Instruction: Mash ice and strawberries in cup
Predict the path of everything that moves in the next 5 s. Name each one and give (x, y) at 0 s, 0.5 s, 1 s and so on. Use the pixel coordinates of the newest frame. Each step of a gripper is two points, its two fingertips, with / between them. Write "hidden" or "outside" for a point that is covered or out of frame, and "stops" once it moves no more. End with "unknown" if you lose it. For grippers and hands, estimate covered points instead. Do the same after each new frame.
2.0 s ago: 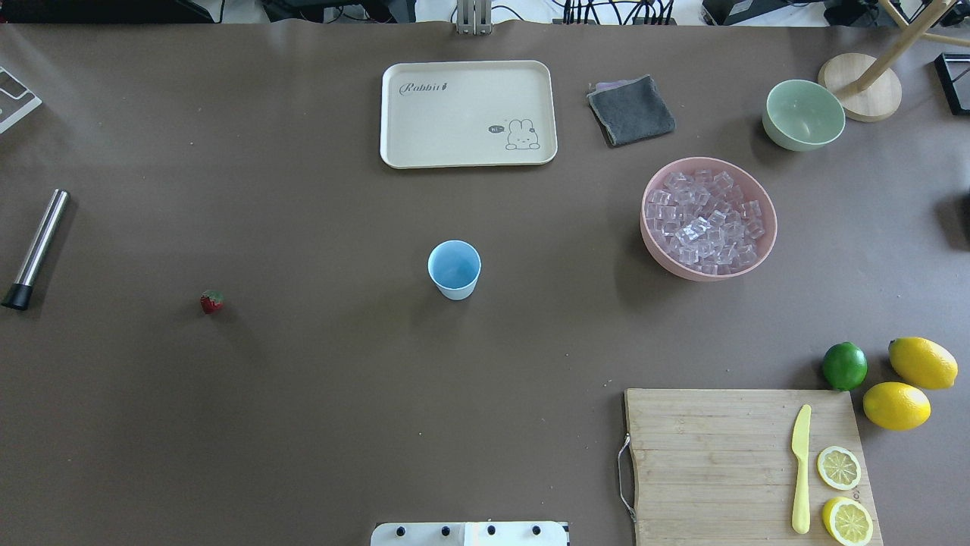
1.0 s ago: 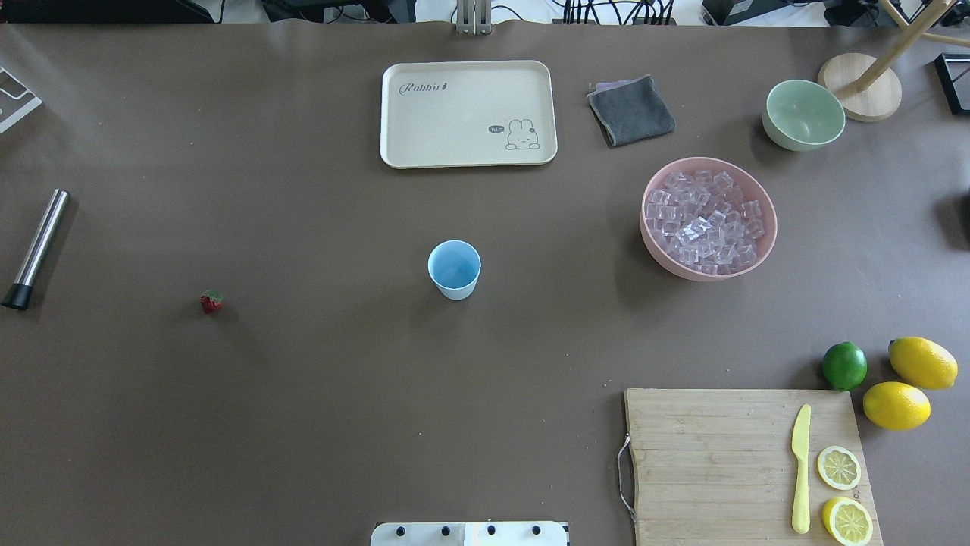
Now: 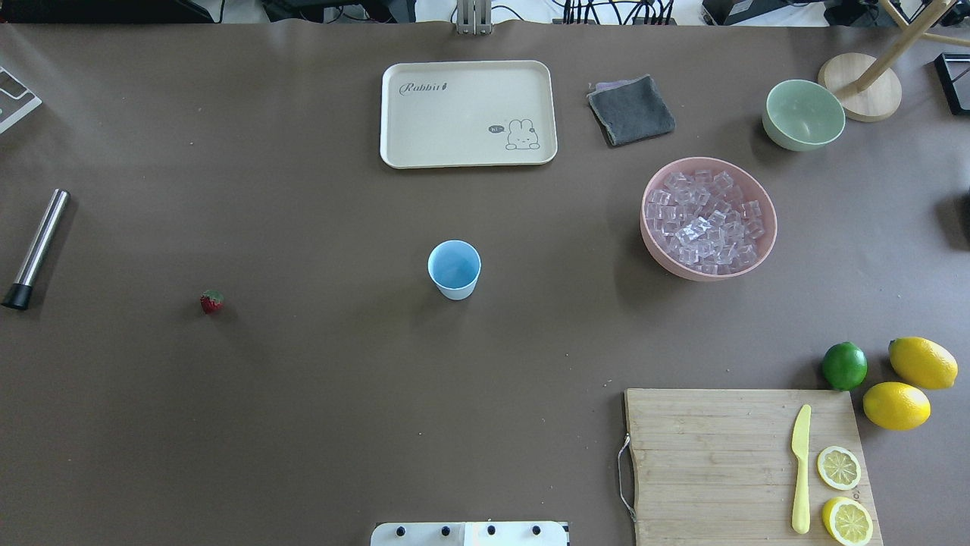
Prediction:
robot's right gripper: outside outside outside (740, 120)/(801, 123) (689, 174)/(740, 172) (675, 192)/(726, 189) (672, 204)/(723, 200) (672, 212)/(722, 207) (673, 213)/(723, 208) (670, 218)/(719, 213) (668, 221)/(718, 215)

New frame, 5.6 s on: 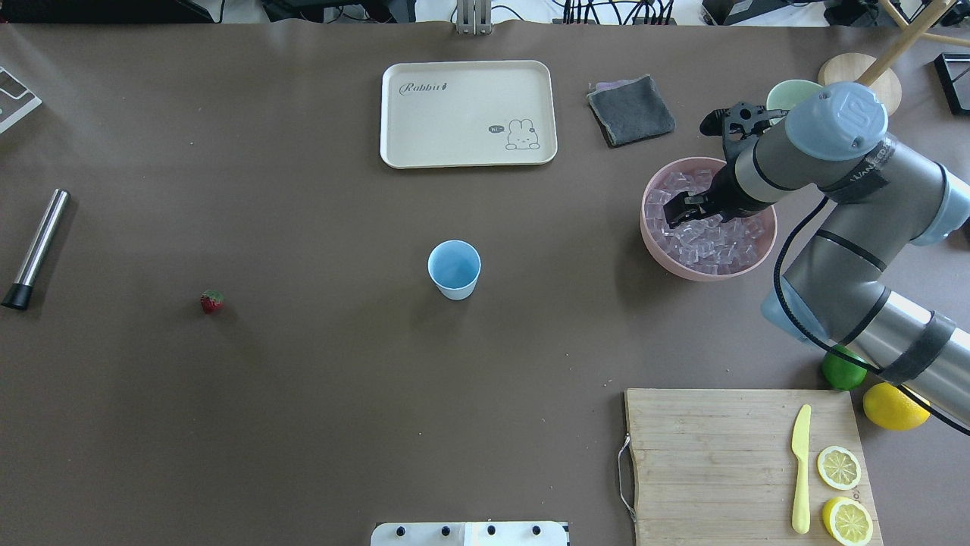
clear ice cube: (694, 229) (694, 229) (694, 229) (694, 231) (692, 223) (689, 201) (685, 178) (574, 174) (475, 200) (429, 234) (437, 248)
robot's right gripper: (670, 222)/(716, 216) (668, 228)/(715, 220) (666, 233)/(711, 220) (670, 236)/(713, 220) (678, 234)/(713, 220) (685, 220)/(721, 208) (678, 191)/(717, 180) (555, 170)/(604, 165) (421, 198)/(474, 198) (408, 231)/(457, 228) (418, 242)/(465, 237)

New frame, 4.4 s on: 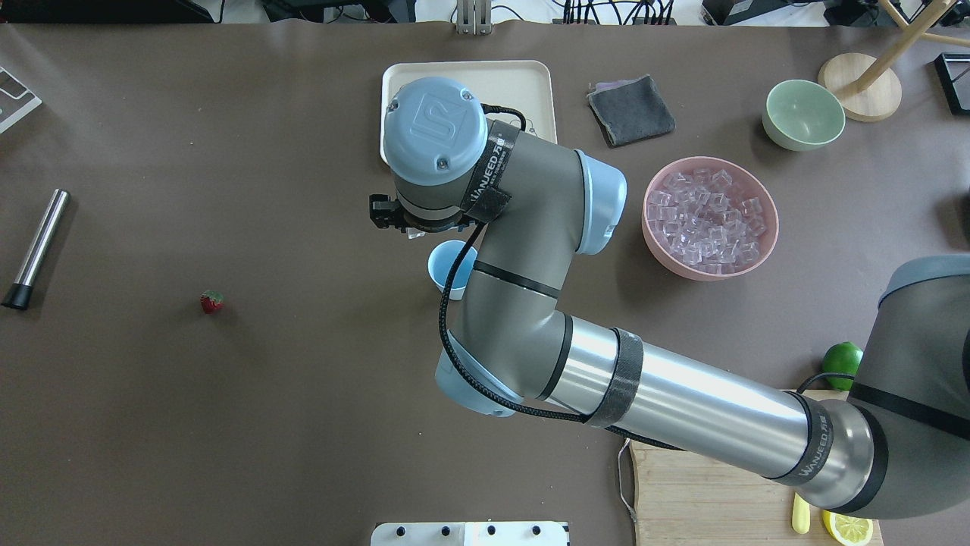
clear ice cube: (426, 229) (436, 245) (440, 253) hidden hidden hidden hidden hidden hidden hidden (450, 278)
robot's right gripper: (406, 225)/(456, 223) (416, 239)/(464, 234) (423, 253)/(469, 247) (424, 260)/(471, 254) (427, 263)/(473, 257) (429, 265)/(475, 258) (425, 264)/(471, 258) (426, 265)/(472, 259) (425, 264)/(471, 258) (425, 262)/(471, 256) (419, 262)/(479, 254)

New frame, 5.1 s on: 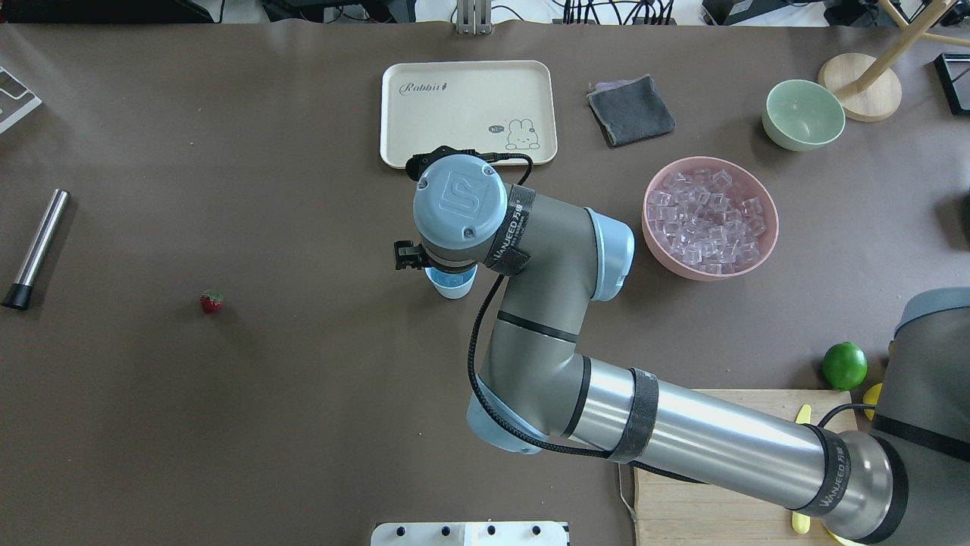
red strawberry: (212, 302) (212, 302) (212, 302) (212, 302) (212, 302) (213, 302) (213, 303) (258, 285) (359, 247) (442, 237) (456, 249)
robot's left gripper: outside outside (57, 144)/(114, 147) (144, 232)/(199, 238) (186, 278)/(238, 286) (190, 287)/(237, 295) (208, 293)/(226, 296) (227, 284)/(245, 287) (358, 233)/(379, 234) (437, 226)/(458, 227) (452, 238)/(472, 239)
robot's right gripper: (419, 261)/(479, 254) (444, 212)/(509, 209) (639, 133)/(703, 123) (820, 111)/(876, 89) (938, 118)/outside outside outside outside outside outside outside

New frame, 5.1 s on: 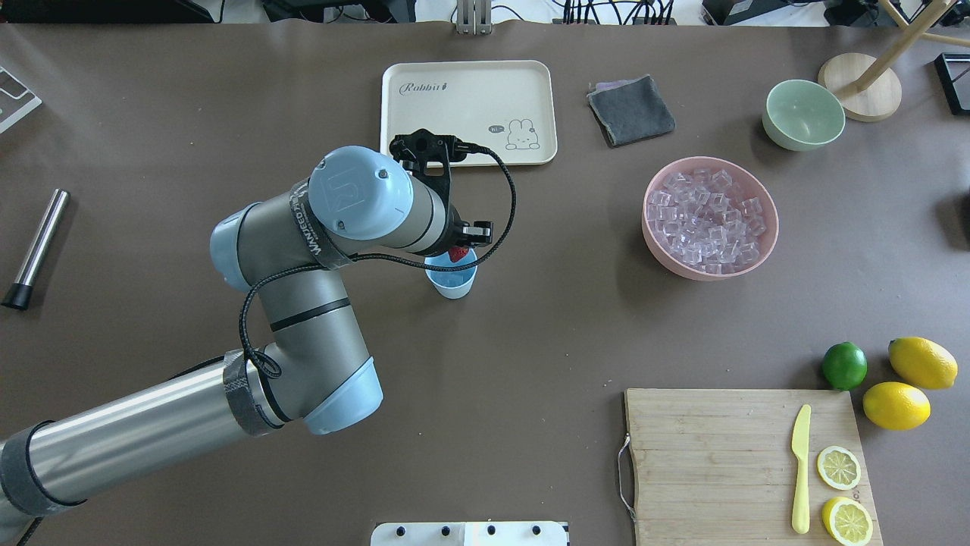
steel muddler with black tip: (38, 249) (38, 249) (38, 249) (38, 249) (38, 249) (38, 249) (38, 249) (38, 249) (63, 204) (103, 131) (143, 58)
robot's left gripper: (451, 239)/(473, 240) (426, 234)/(466, 236) (194, 130)/(240, 126) (25, 118)/(77, 121) outside/(41, 162) (4, 170)/(57, 174) (28, 197)/(78, 203) (37, 209)/(78, 214) (65, 217)/(81, 219) (86, 170)/(100, 172) (141, 6)/(158, 6)

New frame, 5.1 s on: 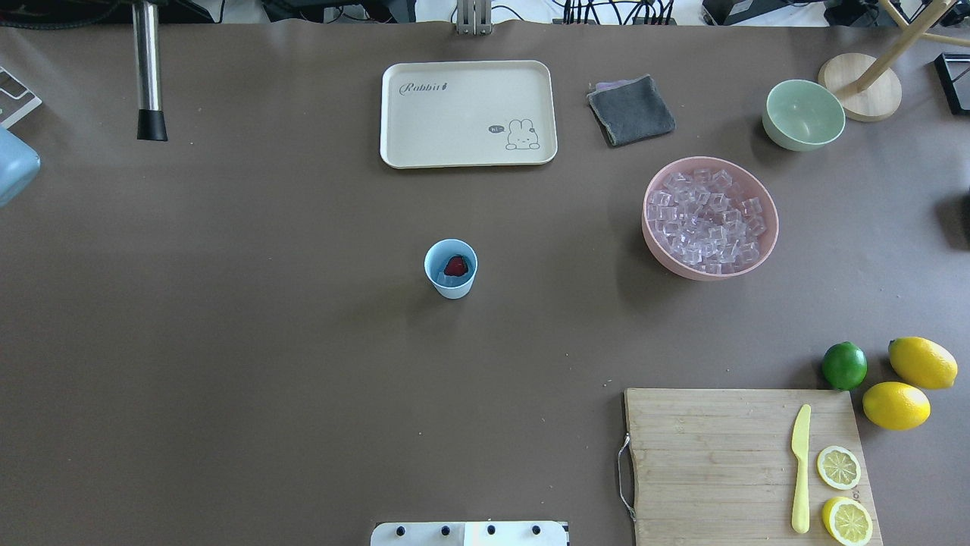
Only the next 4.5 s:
steel muddler with black tip: (147, 50) (346, 77) (432, 137) (447, 169) (448, 194) (451, 216) (452, 211) (453, 200) (454, 185) (455, 170)
robot's left gripper: outside (338, 15)/(357, 16) (433, 89)/(454, 91) (431, 108)/(451, 111) (436, 134)/(454, 137) (445, 174)/(464, 179) (450, 143)/(469, 148) (452, 143)/(471, 149) (458, 158)/(476, 164) (459, 114)/(478, 121)

